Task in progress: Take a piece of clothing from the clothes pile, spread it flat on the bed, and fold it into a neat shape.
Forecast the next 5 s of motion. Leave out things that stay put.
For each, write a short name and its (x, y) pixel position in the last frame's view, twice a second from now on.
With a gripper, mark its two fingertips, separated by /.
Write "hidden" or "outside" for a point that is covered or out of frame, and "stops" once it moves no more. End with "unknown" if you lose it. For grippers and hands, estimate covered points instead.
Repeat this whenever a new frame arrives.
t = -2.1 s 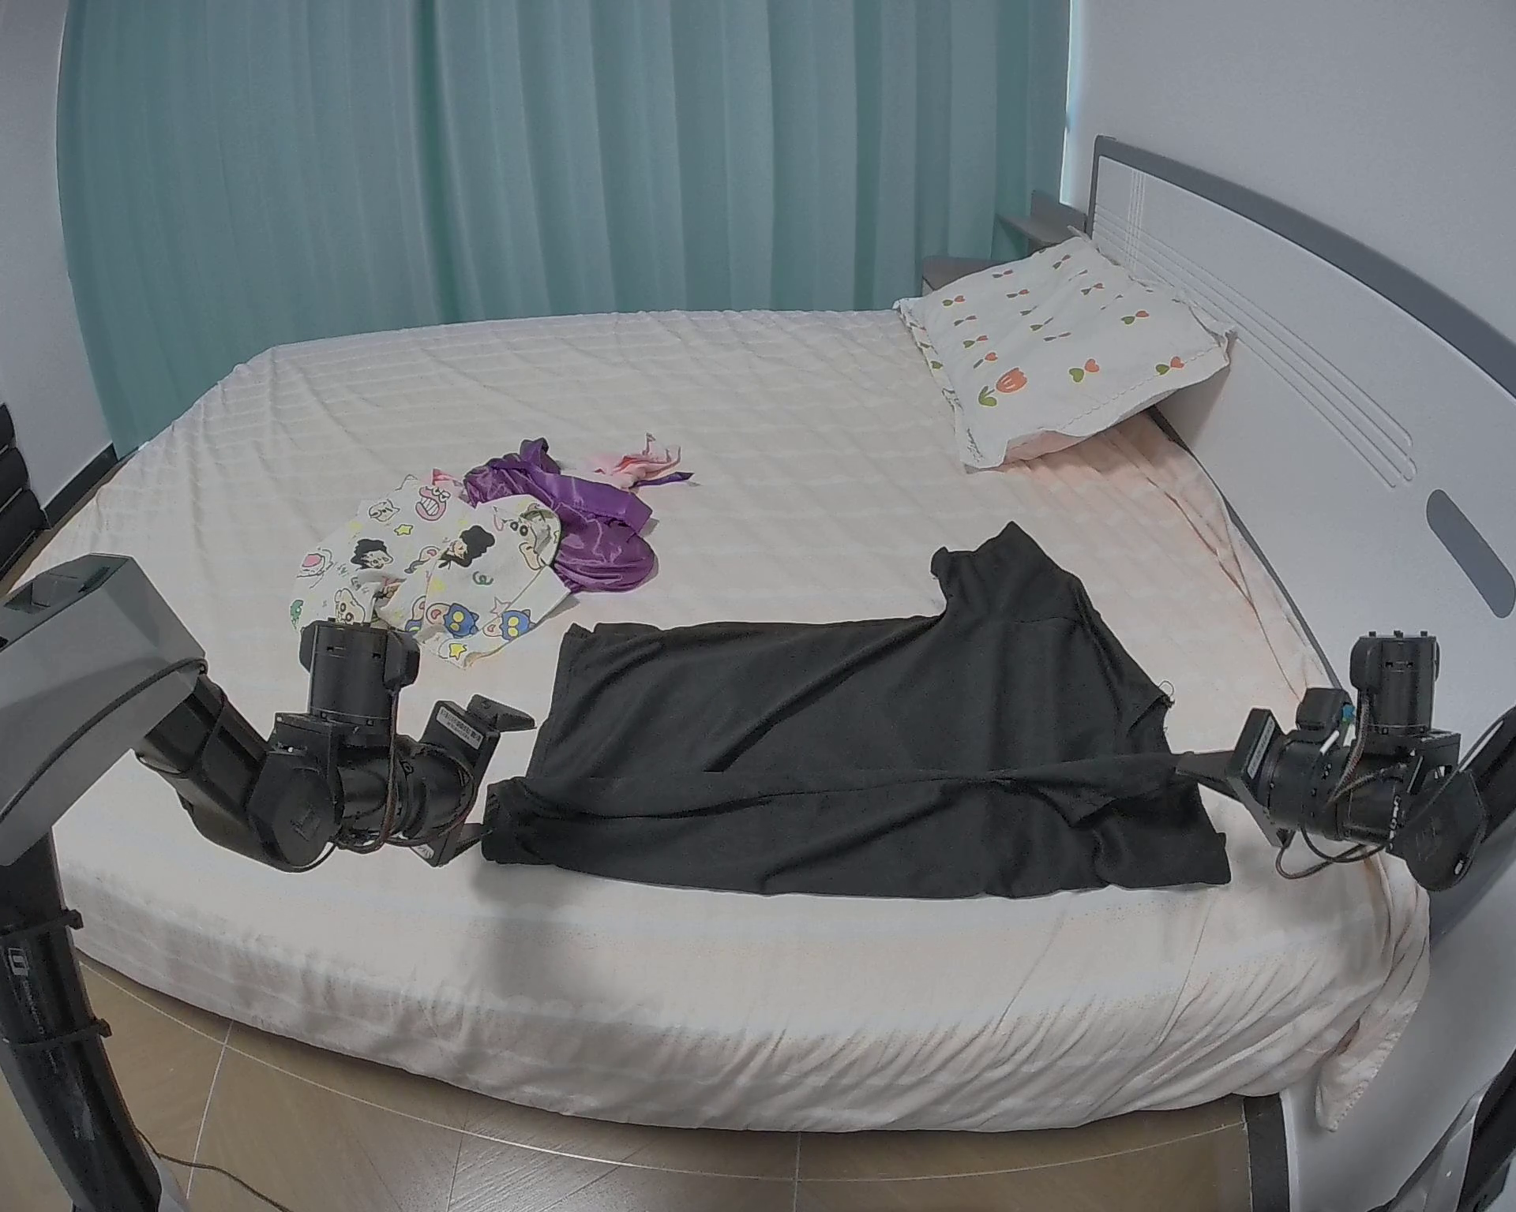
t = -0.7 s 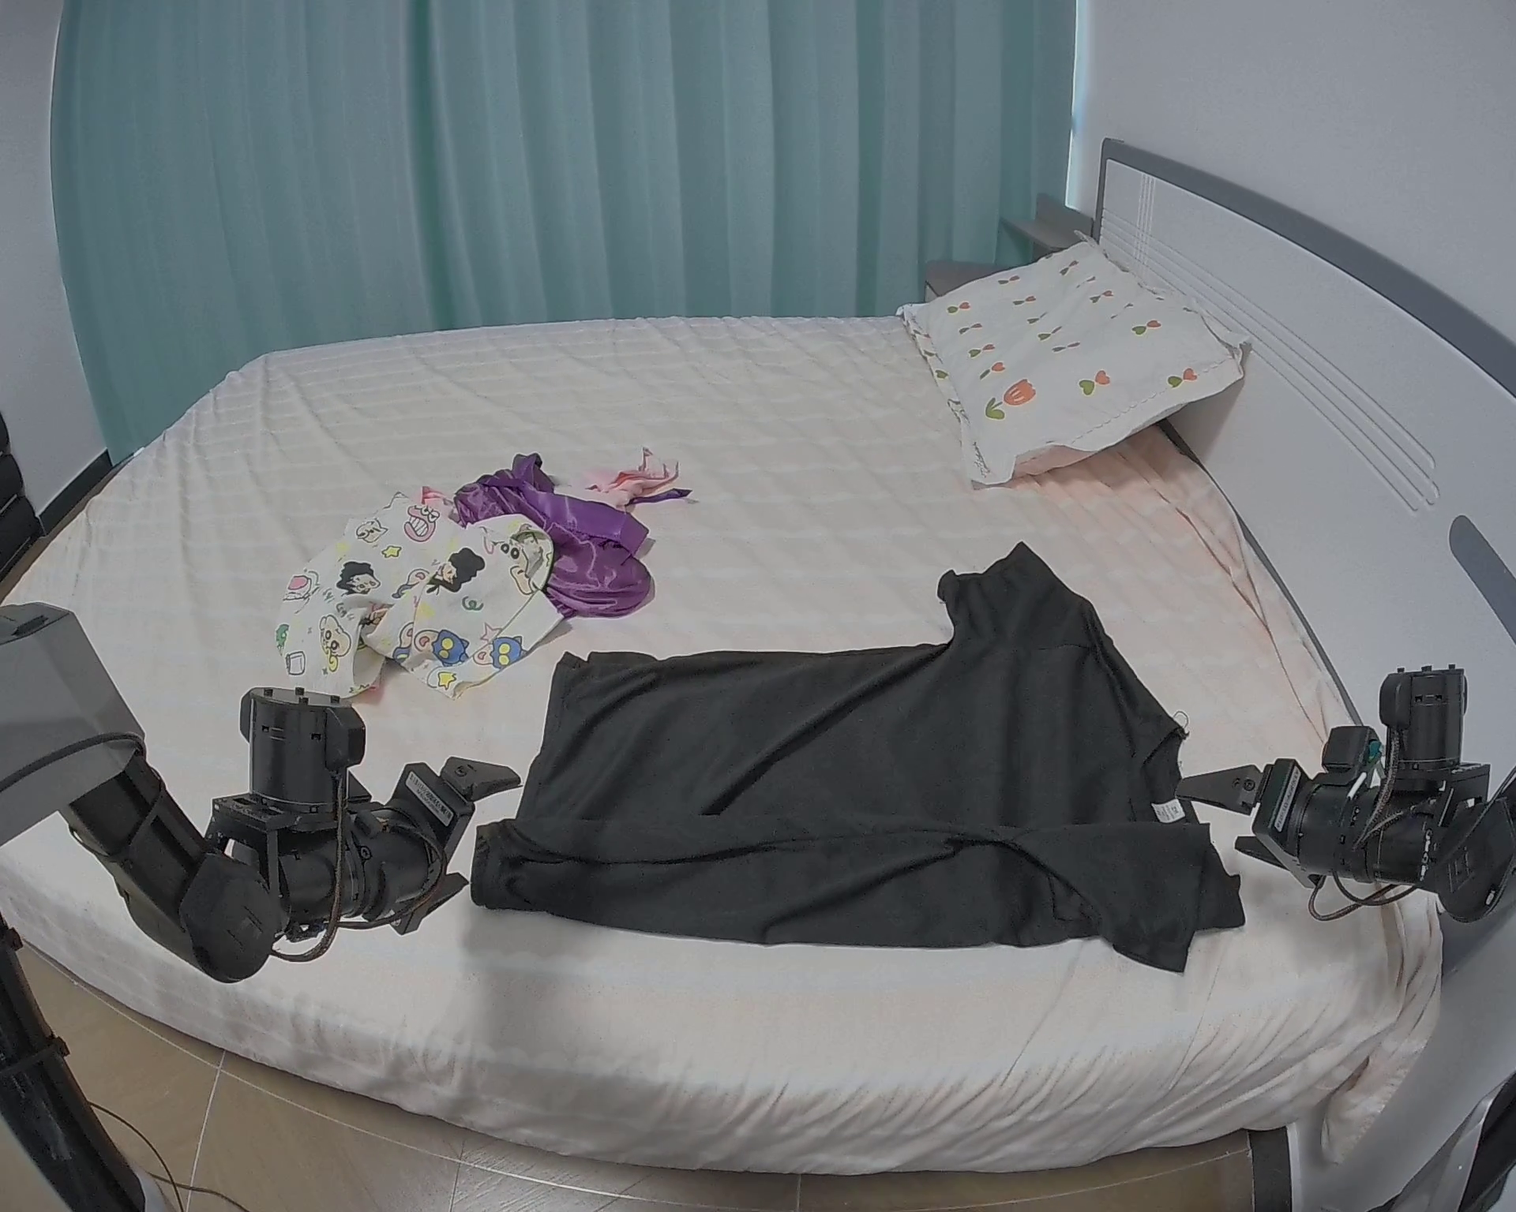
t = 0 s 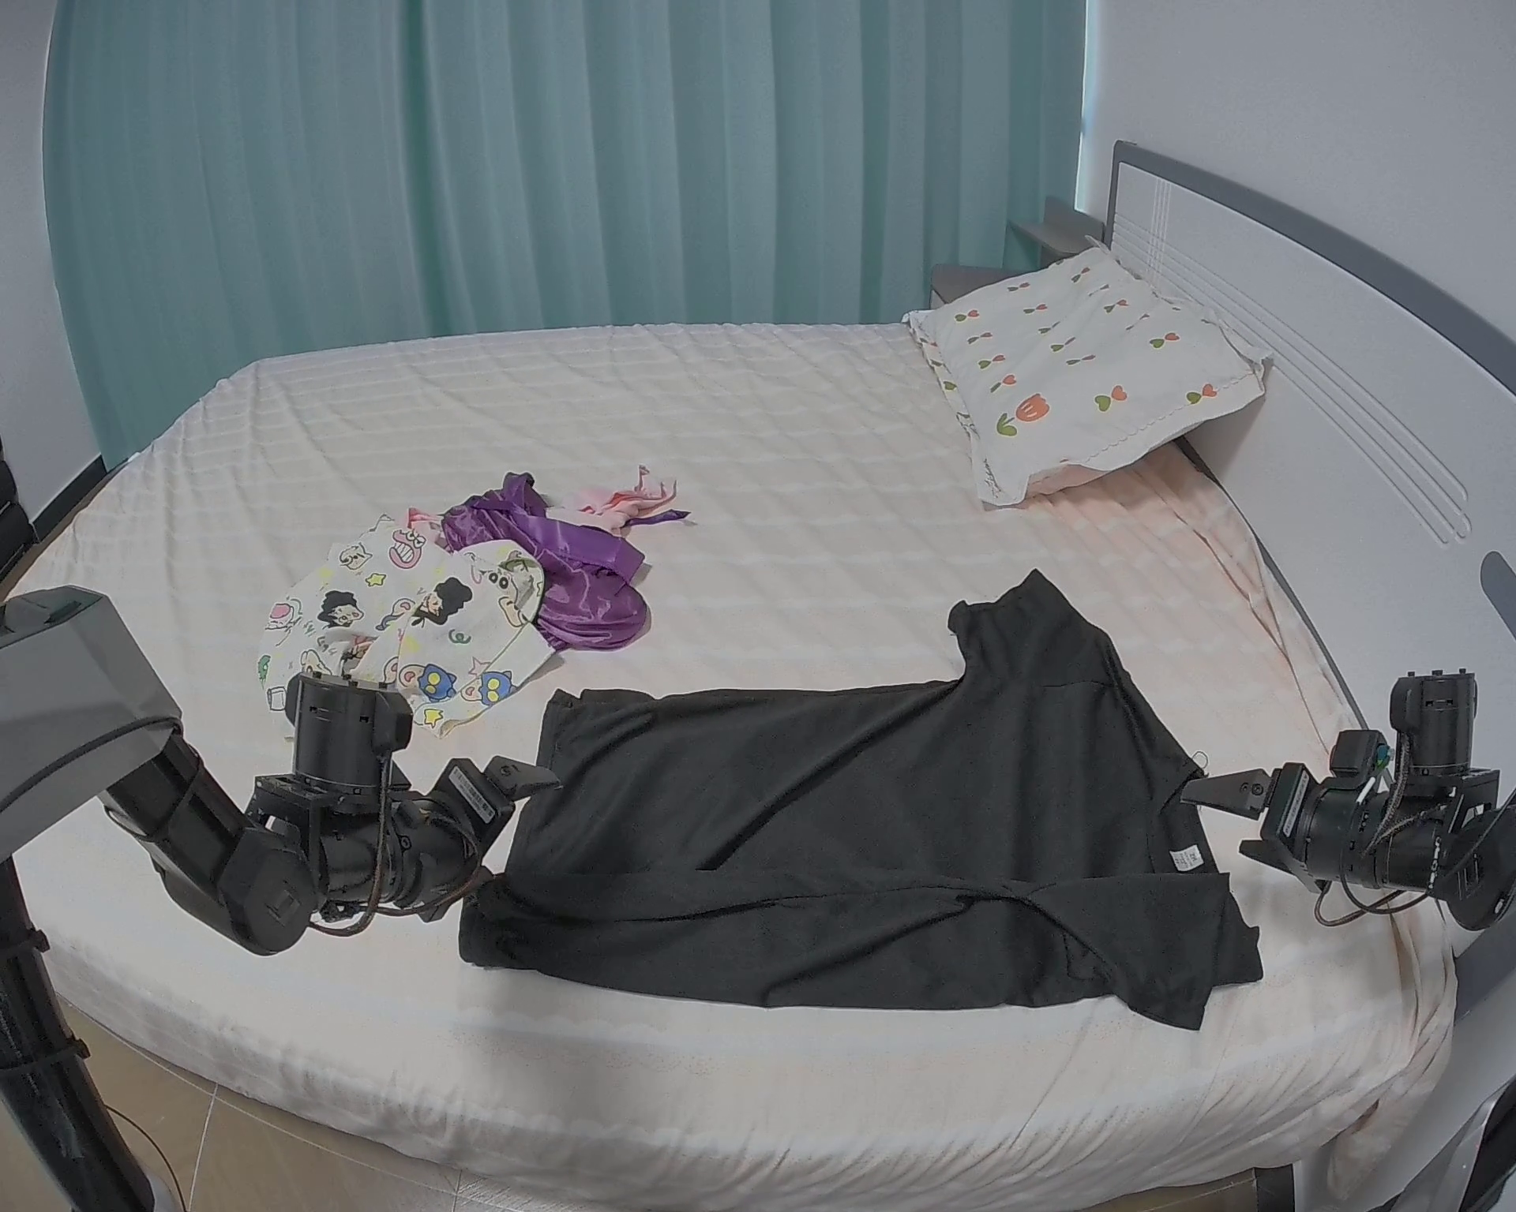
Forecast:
robot's left gripper: (491, 871)/(555, 783) (519, 903)/(599, 826) (512, 923)/(597, 847) (516, 935)/(604, 859) (518, 935)/(606, 860) (522, 862)/(602, 782) (500, 822)/(563, 732) (503, 839)/(572, 749) (518, 877)/(598, 793) (513, 890)/(592, 810) (545, 850)/(549, 845)

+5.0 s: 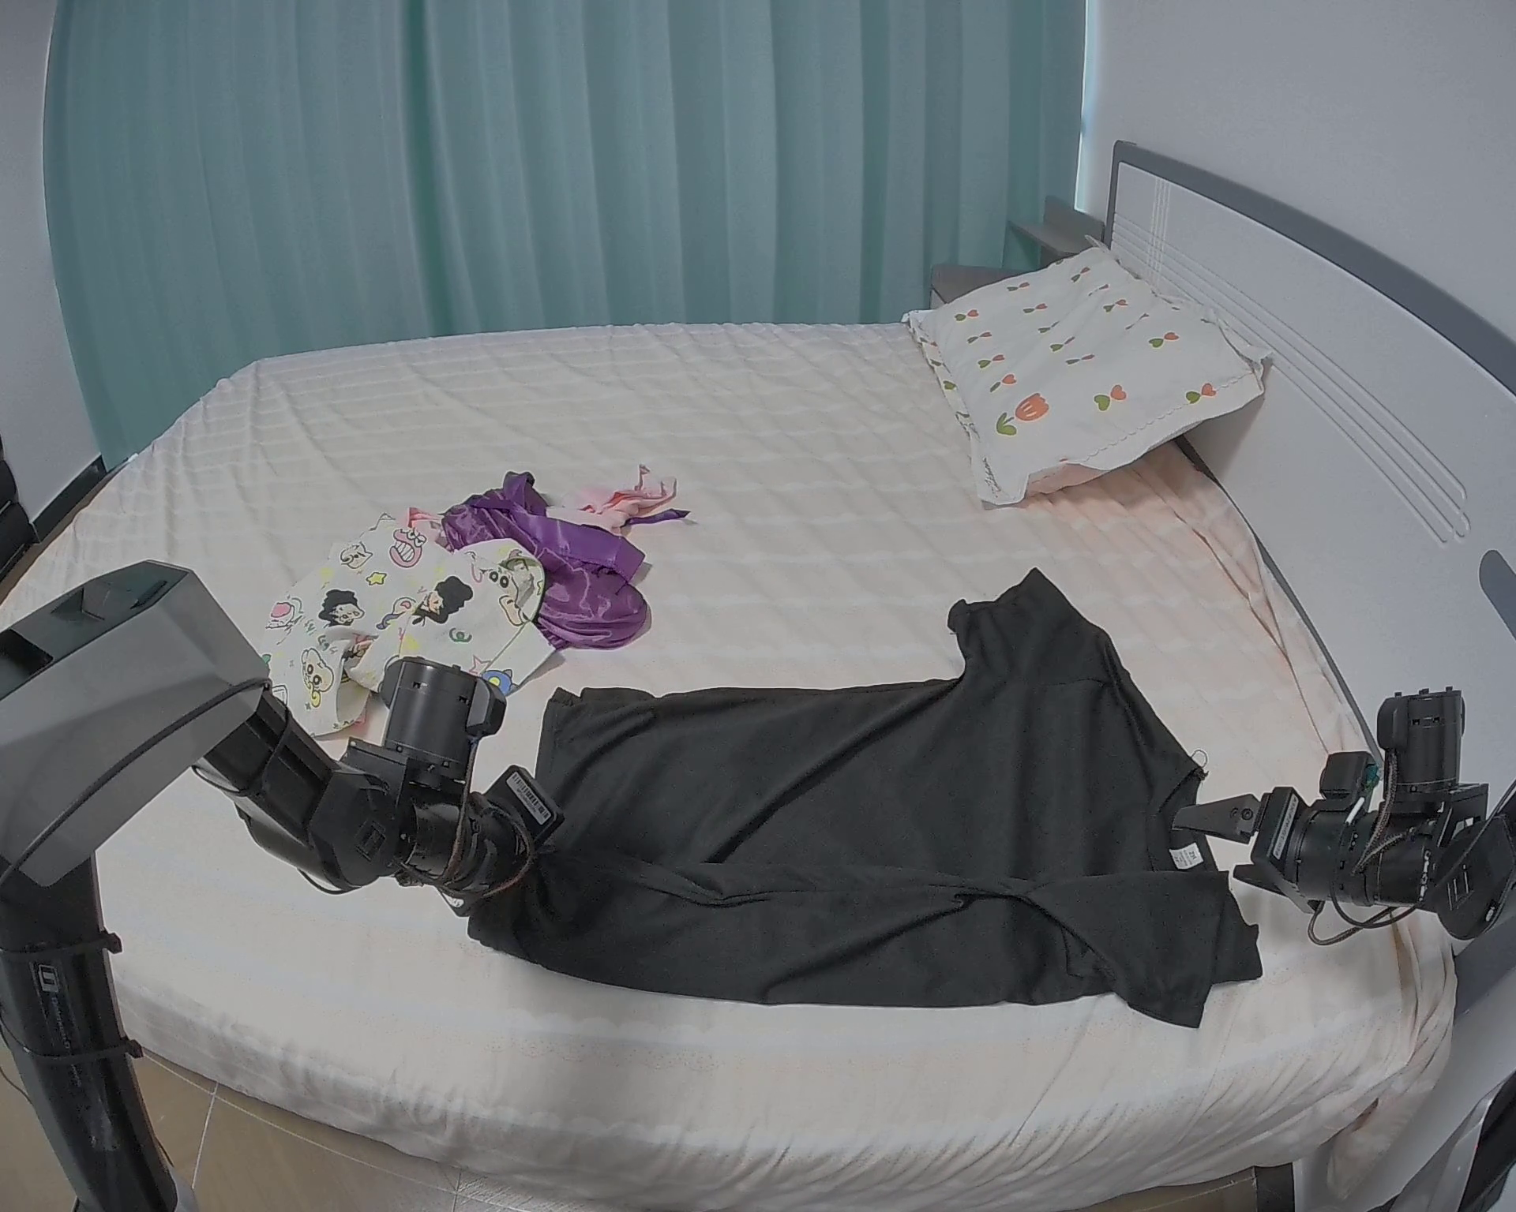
robot's left gripper: (545, 850)/(549, 845) (533, 840)/(537, 835) (529, 838)/(533, 833) (523, 842)/(527, 837) (525, 845)/(529, 840) (526, 846)/(531, 841) (526, 851)/(529, 846) (522, 854)/(526, 849) (516, 846)/(519, 841) (508, 836)/(511, 830) (500, 821)/(503, 815)
robot's right gripper: (1179, 818)/(1237, 868) (1179, 835)/(1241, 873) (1172, 826)/(1232, 853) (1173, 855)/(1228, 878) (1171, 857)/(1223, 880) (1199, 871)/(1201, 872) (1221, 844)/(1224, 846) (1234, 799)/(1236, 801) (1229, 782)/(1231, 784) (1225, 776)/(1227, 778) (1249, 764)/(1250, 767)

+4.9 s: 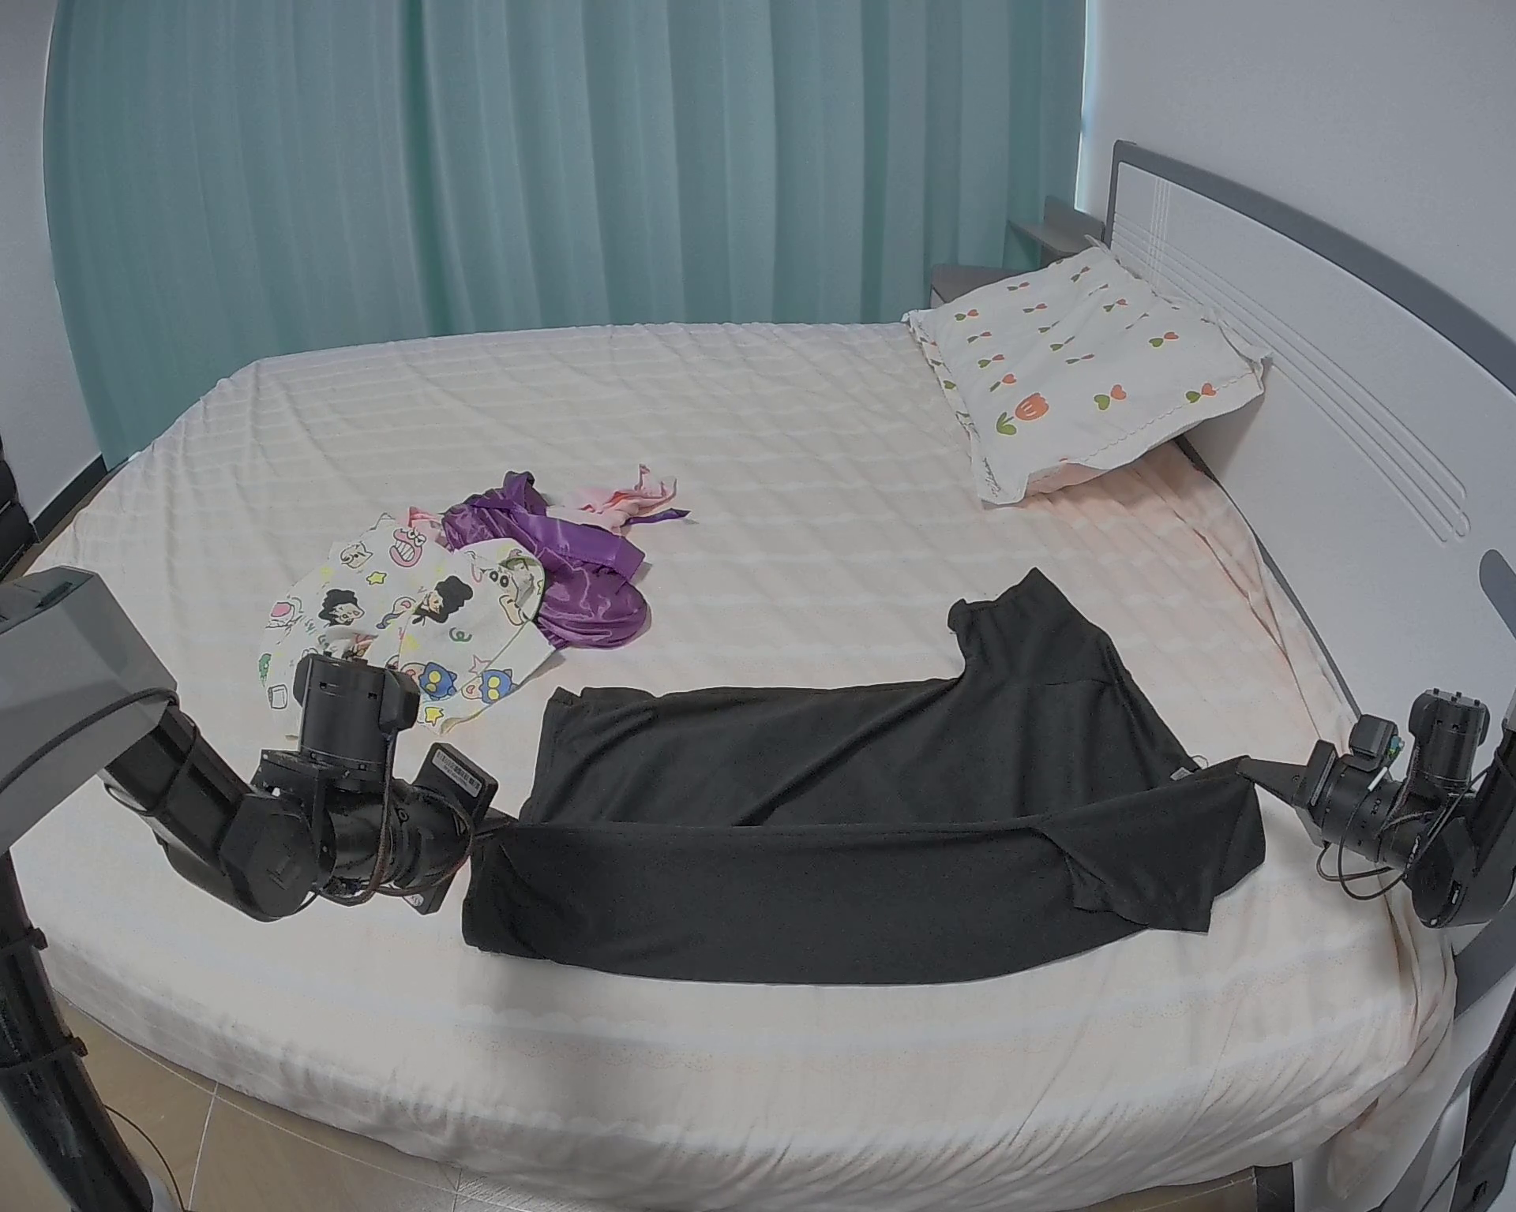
robot's left gripper: (500, 825)/(503, 819) (494, 824)/(497, 818) (489, 820)/(492, 814) (500, 821)/(503, 815) (505, 832)/(511, 821) (483, 878)/(530, 784) (471, 862)/(516, 761) stops
robot's right gripper: (1245, 764)/(1247, 767) (1266, 765)/(1268, 767) (1257, 767)/(1259, 769) (1231, 770)/(1233, 772) (1207, 781)/(1214, 789) (1225, 728)/(1250, 781) (1221, 748)/(1252, 818) (1162, 838)/(1202, 913) (1149, 858)/(1192, 932) (1170, 892)/(1176, 902) (1184, 838)/(1186, 842)

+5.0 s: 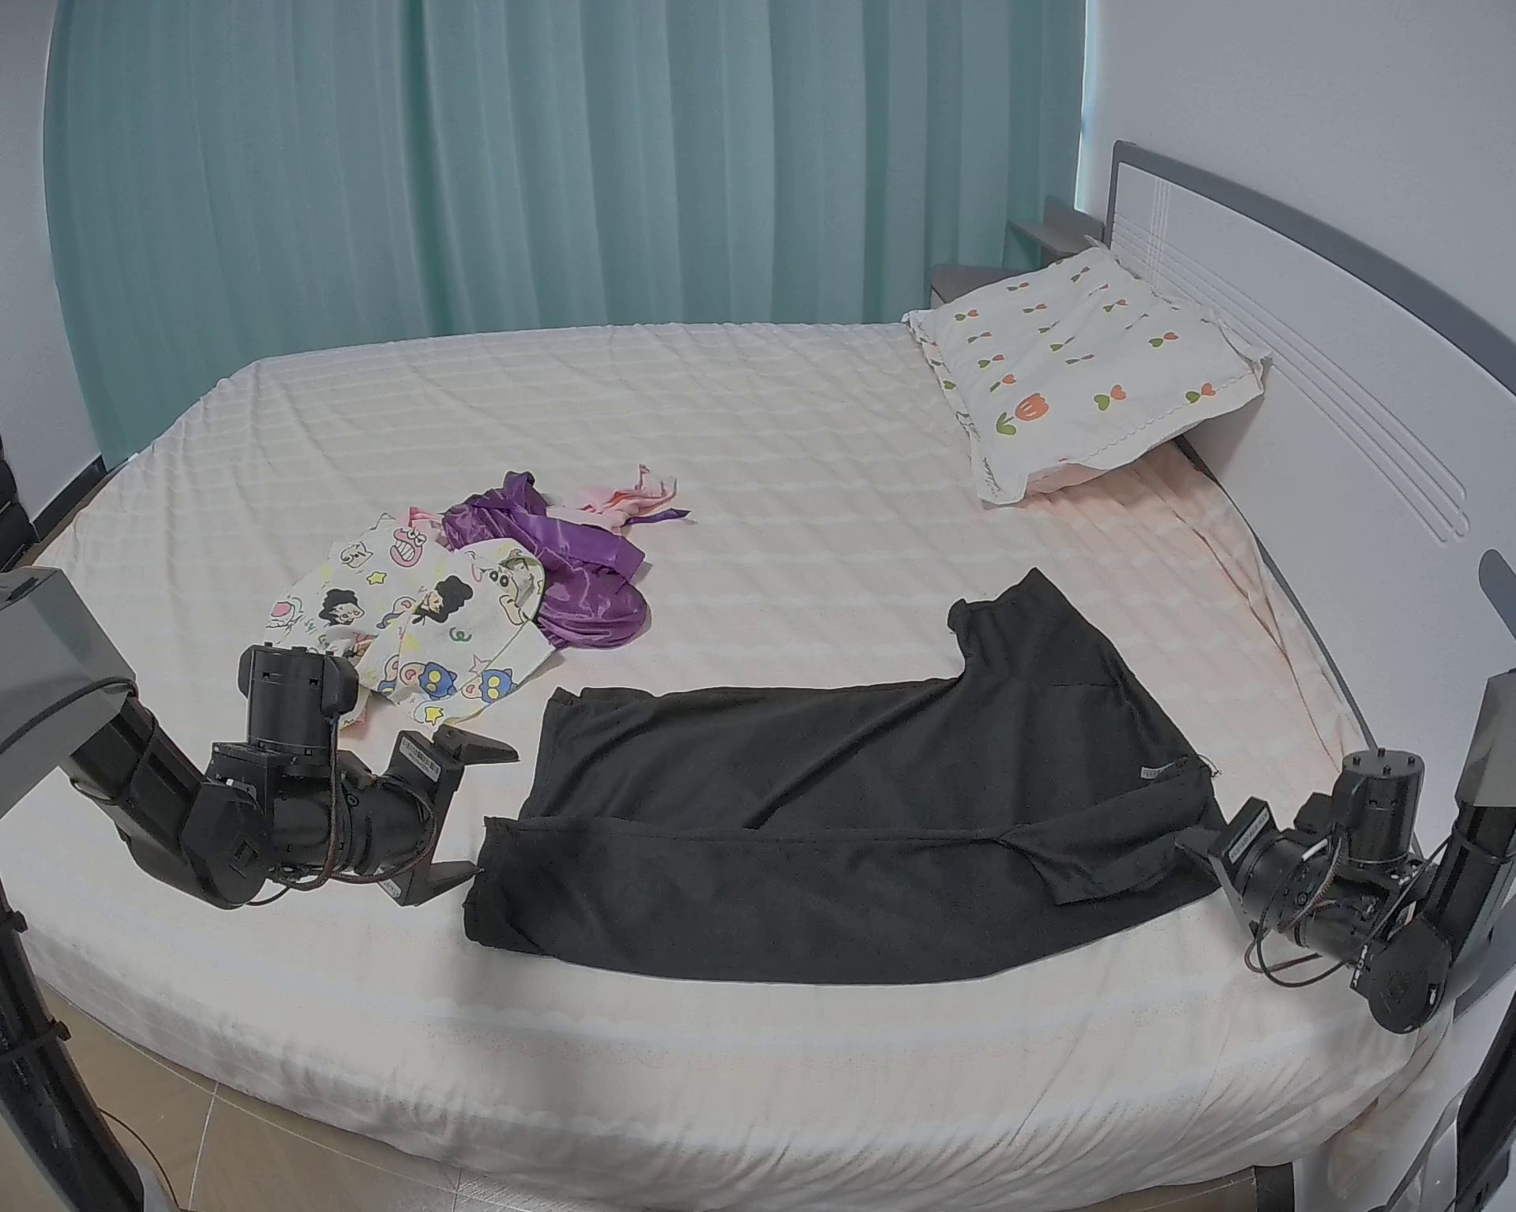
robot's right gripper: (1184, 838)/(1186, 842) (1191, 720)/(1192, 724) (1181, 695)/(1184, 699) (1157, 659)/(1160, 662) (1169, 706)/(1172, 709) (1203, 798)/(1206, 801) (1214, 887)/(1220, 890) (1190, 837)/(1251, 869) (1157, 794)/(1215, 829) (1184, 794)/(1187, 796) (1194, 756)/(1197, 758)

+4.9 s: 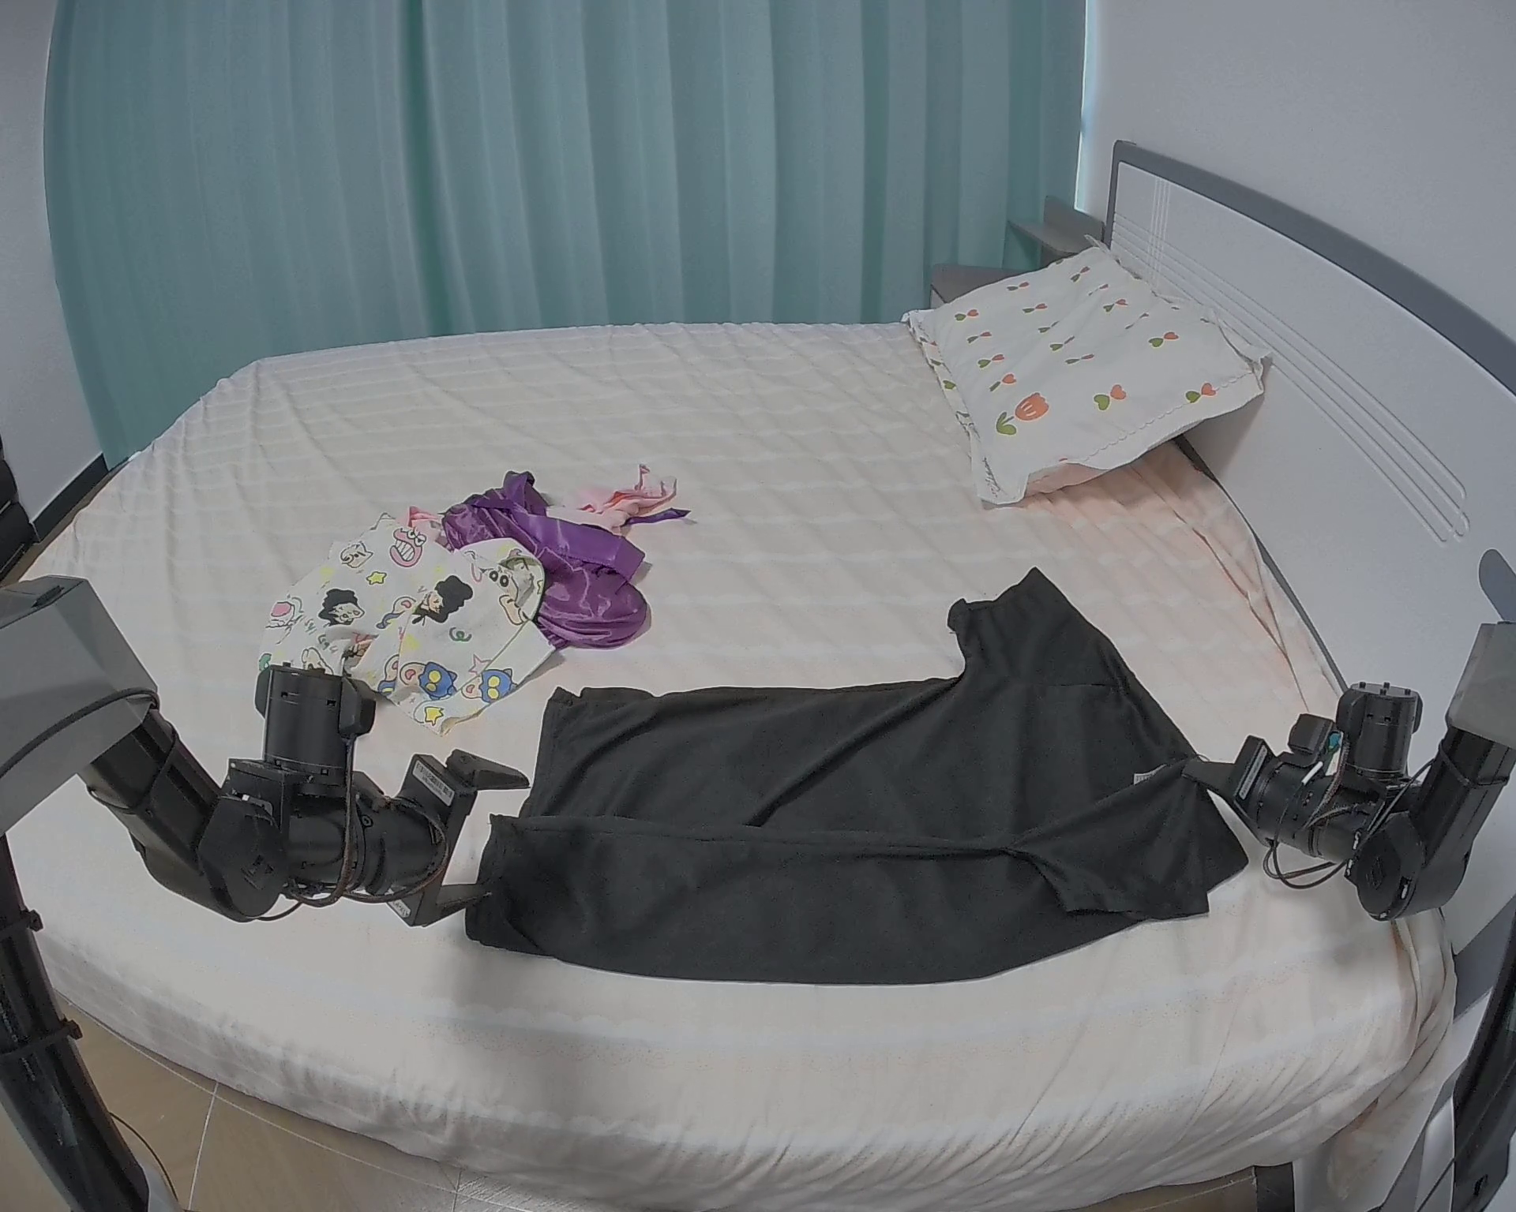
black T-shirt: (888, 814) (888, 812) (888, 812) (903, 812) (929, 815) (942, 825) (946, 856) (920, 876) (893, 884) stops
robot's left gripper: (485, 888)/(527, 784) (484, 890)/(527, 785) (472, 878)/(515, 773) (473, 873)/(516, 767) (475, 881)/(521, 778) (493, 887)/(543, 786) (493, 889)/(543, 787) (499, 892)/(550, 790) (486, 858)/(537, 755) (479, 808)/(554, 742) (498, 791)/(579, 739)
robot's right gripper: (1191, 767)/(1193, 770) (1176, 745)/(1207, 779) (1201, 713)/(1239, 768) (1200, 717)/(1238, 772) (1205, 705)/(1243, 760) (1204, 705)/(1242, 761) (1204, 706)/(1242, 761) (1203, 707)/(1241, 762) (1200, 710)/(1238, 765) stops

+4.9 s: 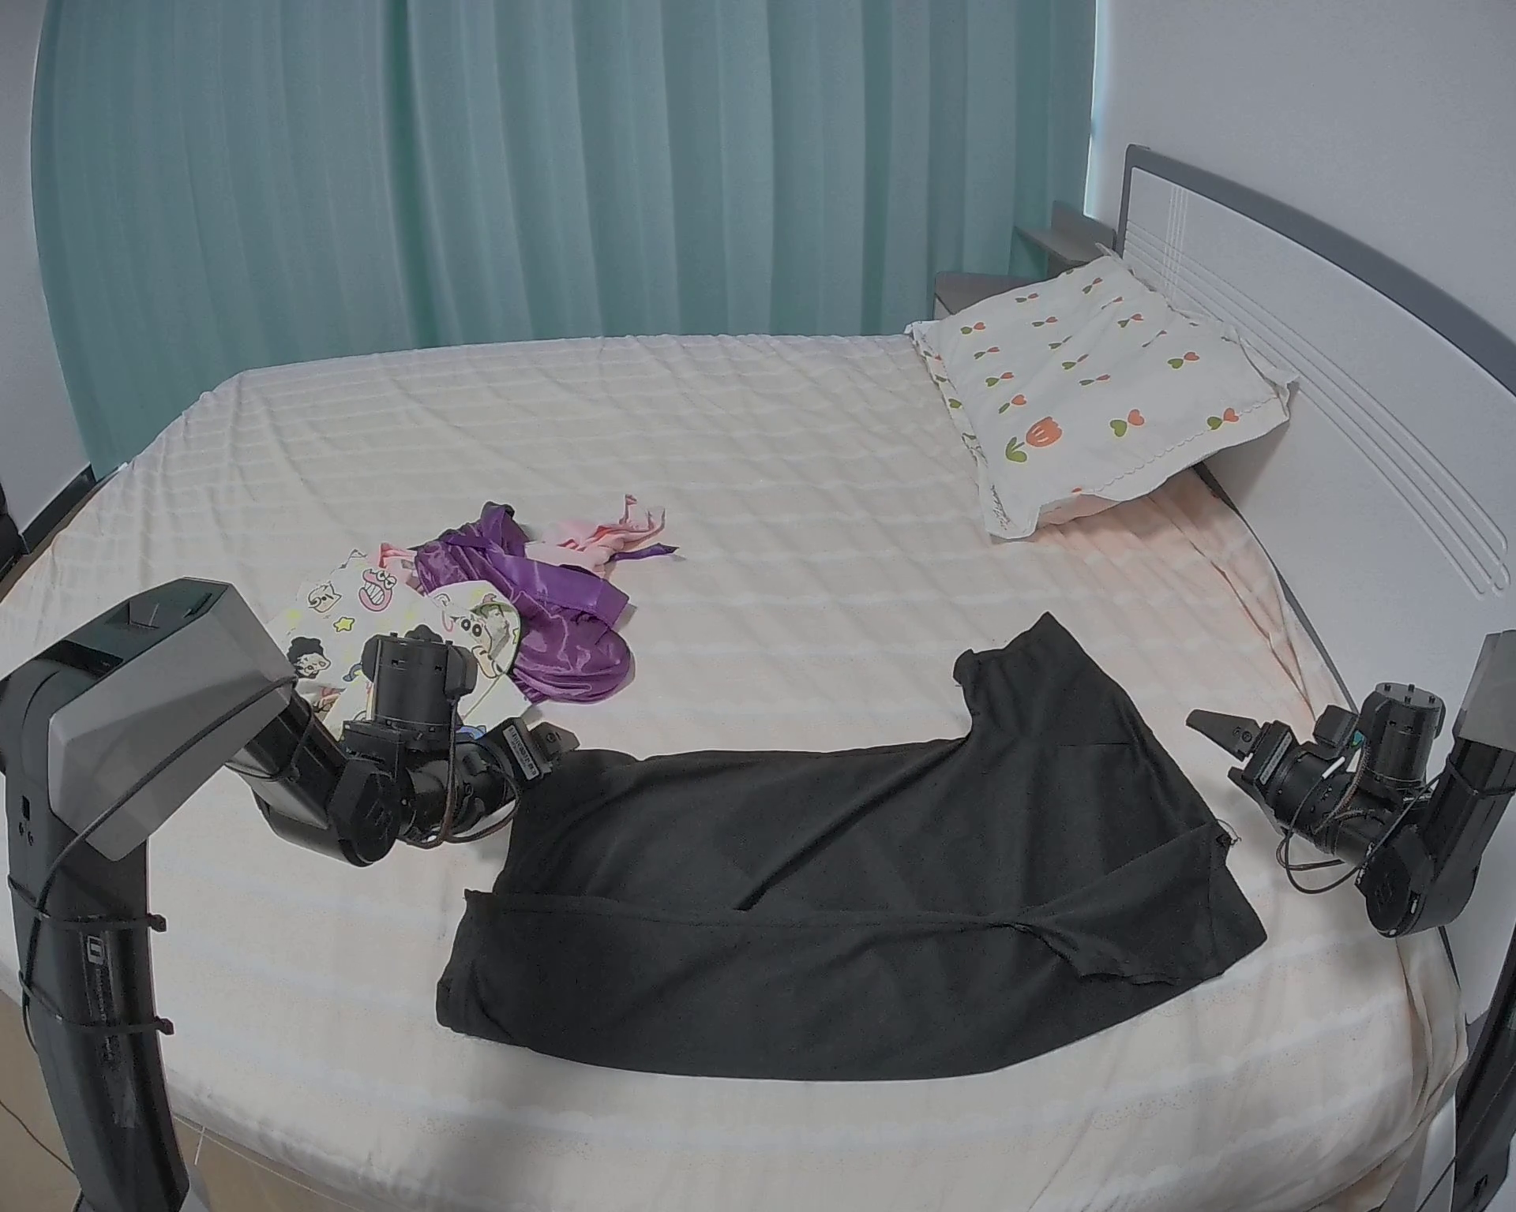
black T-shirt: (886, 888) (886, 888) (882, 884) (874, 875) (872, 873) (872, 873) (872, 873) (871, 872) (866, 865) (860, 859) (857, 855)
robot's left gripper: (494, 797)/(574, 745) (529, 762)/(572, 731) (524, 737)/(528, 734) (490, 716)/(494, 712) (483, 712)/(487, 708) (485, 707)/(489, 704) (486, 709)/(490, 706) (485, 707)/(489, 704) (466, 693)/(470, 689) (449, 687)/(453, 683) (438, 710)/(443, 706)
robot's right gripper: (1196, 716)/(1234, 771) (1195, 719)/(1233, 774) (1194, 721)/(1233, 775) (1194, 722)/(1233, 776) (1174, 695)/(1215, 748) (1099, 652)/(1154, 690) (1063, 669)/(1121, 695) (1102, 672)/(1105, 674) (1143, 637)/(1146, 639) (1146, 627)/(1148, 630) (1169, 657)/(1172, 659)

